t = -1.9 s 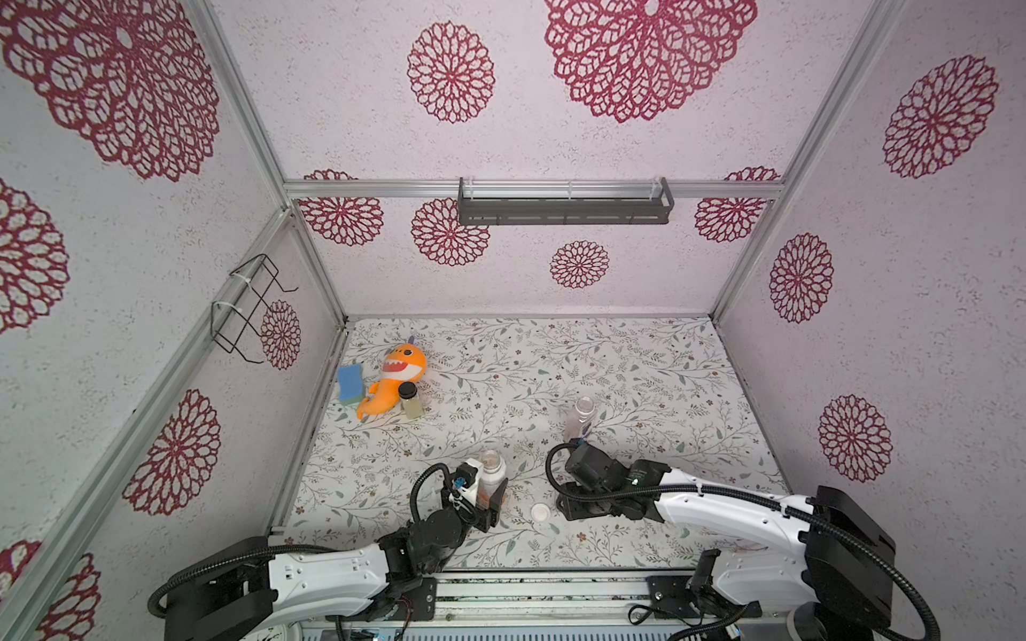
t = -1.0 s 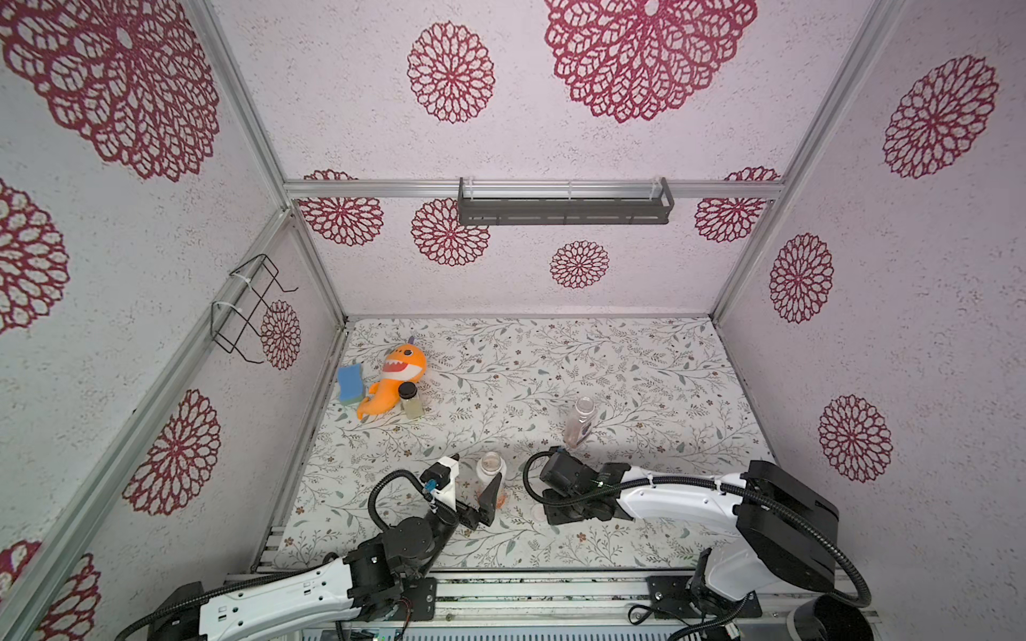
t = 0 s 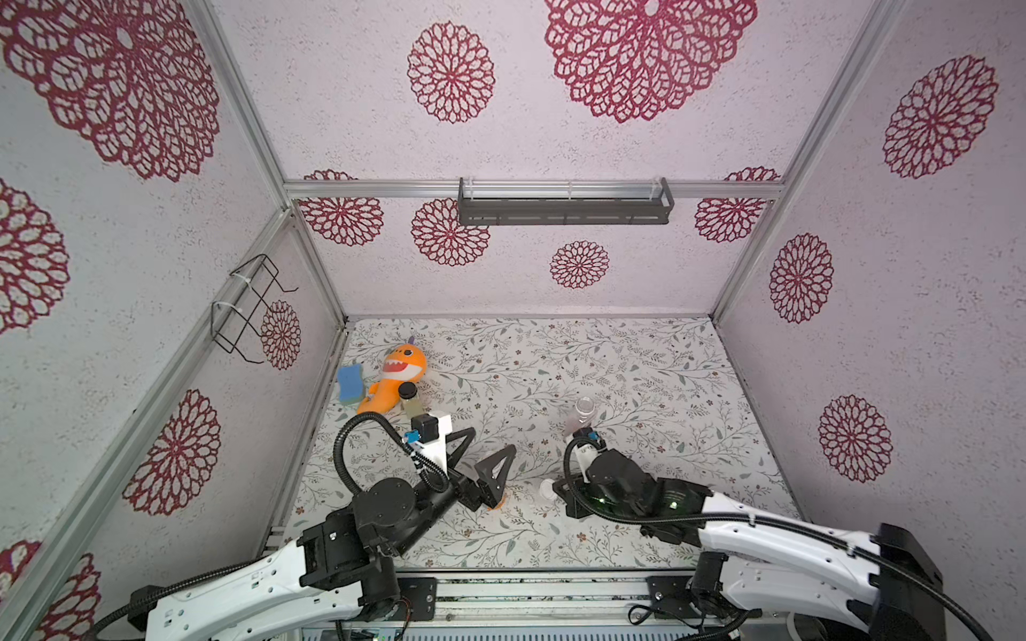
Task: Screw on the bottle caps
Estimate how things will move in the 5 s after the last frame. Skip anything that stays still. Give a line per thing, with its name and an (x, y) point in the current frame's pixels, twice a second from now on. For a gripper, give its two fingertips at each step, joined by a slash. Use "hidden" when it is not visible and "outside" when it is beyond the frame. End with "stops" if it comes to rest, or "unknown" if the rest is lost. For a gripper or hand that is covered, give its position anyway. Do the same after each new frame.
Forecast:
white bottle cap: (548, 489) (553, 469) (556, 455) (556, 454) (557, 452) (557, 453) (556, 455) hidden hidden hidden hidden
robot's left gripper: (478, 432)/(516, 449) (525, 423)/(552, 422) (547, 446)/(563, 436) (556, 447)/(564, 436) (560, 447)/(565, 437) (562, 448)/(566, 439) (562, 448)/(565, 441) (558, 448)/(564, 443) (570, 477)/(588, 485) (553, 509)/(571, 523) (553, 514)/(572, 530)
robot's right gripper: (554, 487)/(555, 487) (566, 452)/(566, 451) (565, 445)/(565, 444) (563, 443)/(563, 443) (565, 442)/(565, 441) (562, 444)/(563, 443) (563, 444)/(564, 443) (576, 448)/(584, 439) (628, 446)/(637, 439) stops

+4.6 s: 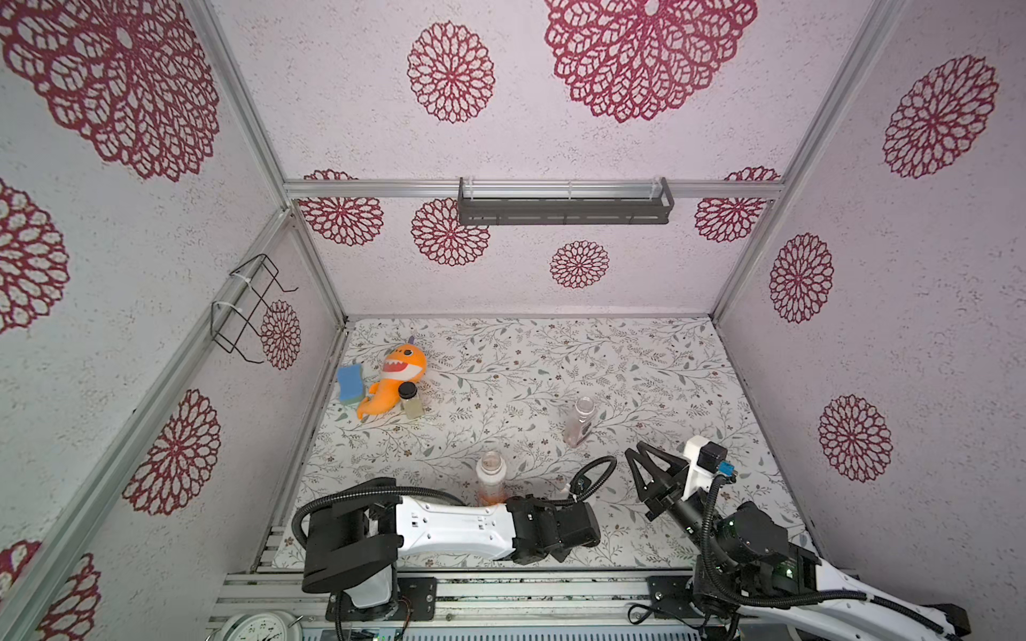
robot's left gripper: (552, 514)/(569, 528) (552, 514)/(573, 531) (550, 451)/(597, 482) (437, 419)/(490, 436) (385, 425)/(441, 428) (377, 427)/(433, 428) (383, 426)/(439, 429) (387, 425)/(442, 430) (430, 437)/(480, 452) (465, 474)/(509, 500) (465, 493)/(505, 518)
robot's right gripper: (625, 452)/(635, 445) (626, 452)/(636, 446) (608, 460)/(640, 451) (571, 532)/(602, 515) (555, 547)/(579, 532) (550, 532)/(570, 522) (548, 531)/(566, 521) (549, 531)/(565, 523) (554, 516)/(570, 507) (564, 491)/(581, 484) (564, 490)/(581, 482)

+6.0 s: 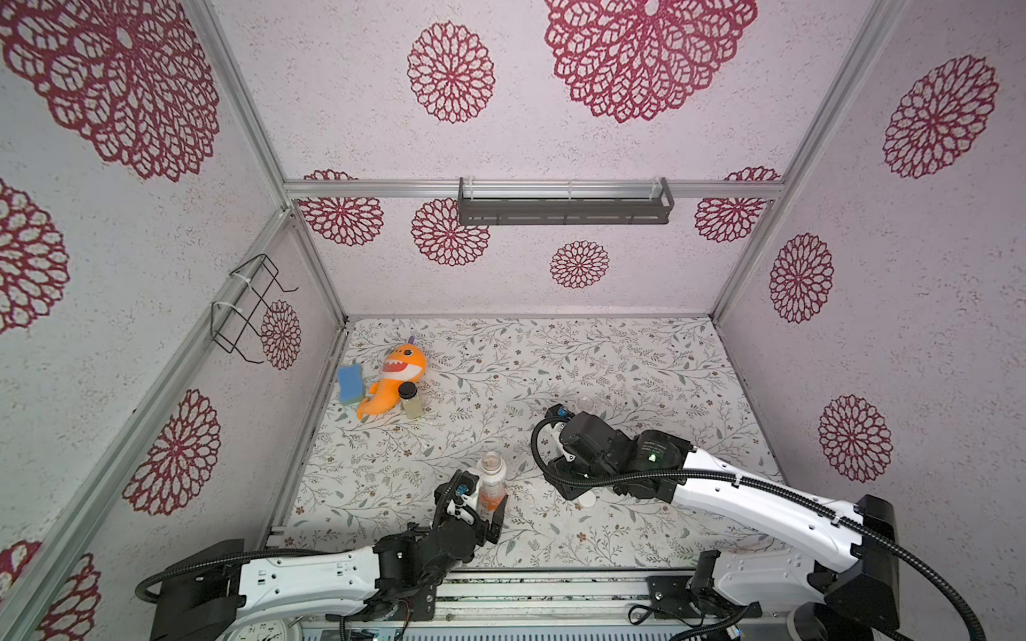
bottle with orange label: (492, 481) (492, 481) (492, 481) (491, 480) (491, 480) (499, 485) (515, 502) (529, 514) (535, 519) stops
robot's left gripper: (467, 479)/(506, 497) (468, 473)/(506, 488) (473, 470)/(507, 483) (478, 470)/(504, 482) (480, 471)/(503, 481) (488, 474)/(508, 485) (511, 487)/(528, 506) (529, 497)/(543, 519) (536, 499)/(549, 522) stops
robot's right gripper: (547, 475)/(562, 467) (542, 474)/(557, 466) (540, 473)/(554, 465) (539, 474)/(553, 466) (540, 476)/(554, 468) (545, 476)/(558, 467) (550, 479)/(562, 468) (542, 493)/(554, 481) stops

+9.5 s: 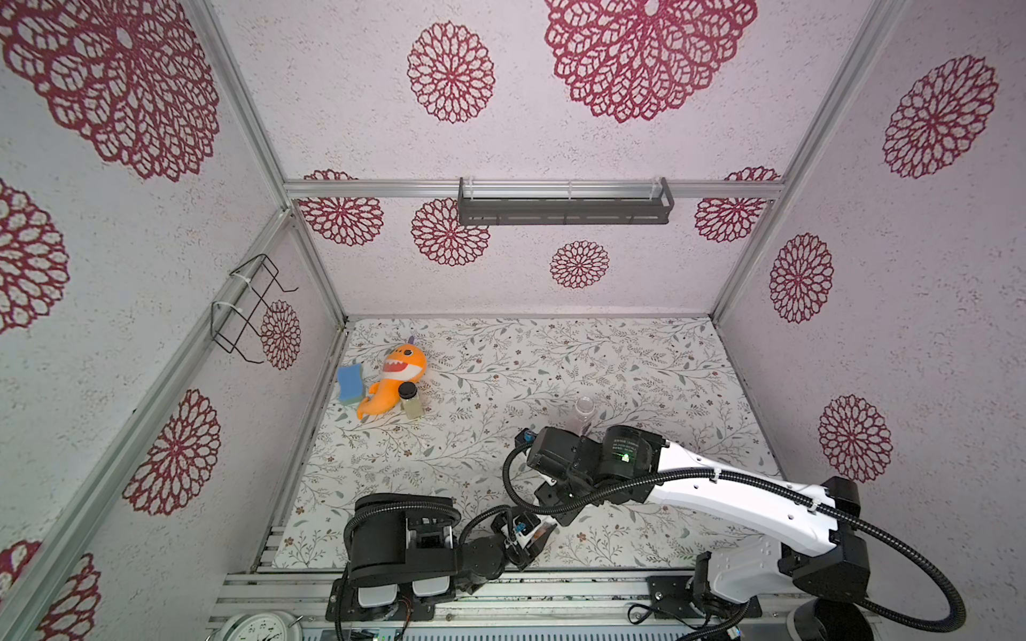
robot's right gripper: (544, 505)/(558, 489) (543, 505)/(559, 489) (542, 506)/(559, 489) (541, 507)/(561, 487) (537, 502)/(559, 479) (552, 490)/(577, 465) stops

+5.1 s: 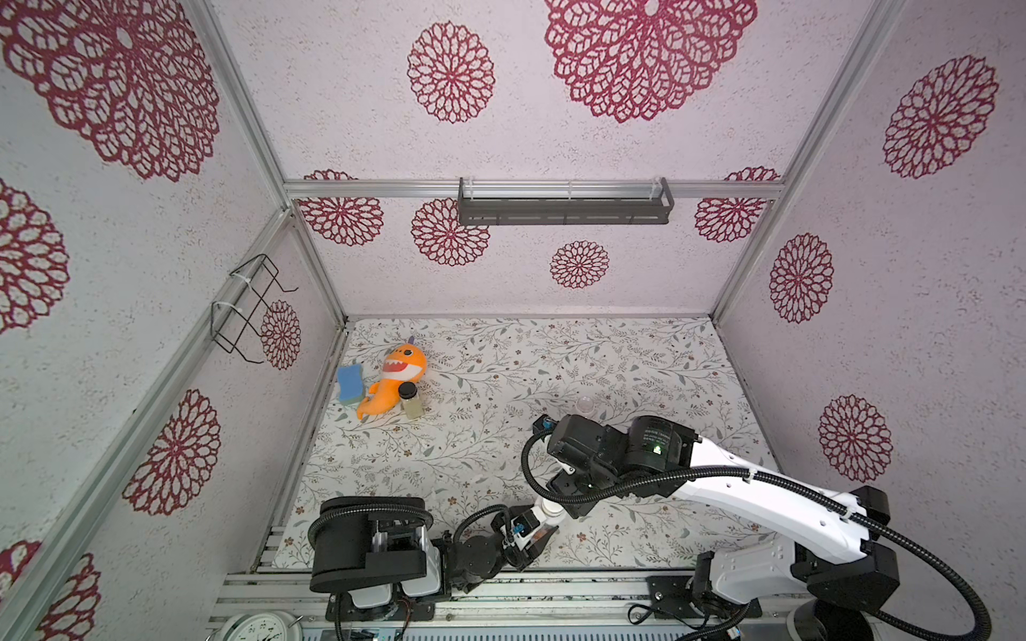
robot's right gripper: (555, 495)/(577, 472) (556, 495)/(579, 473) (559, 492)/(581, 469) (561, 504)/(579, 476) (555, 495)/(573, 470) (556, 489)/(574, 466) (561, 510)/(575, 481) (554, 522)/(564, 493) stops

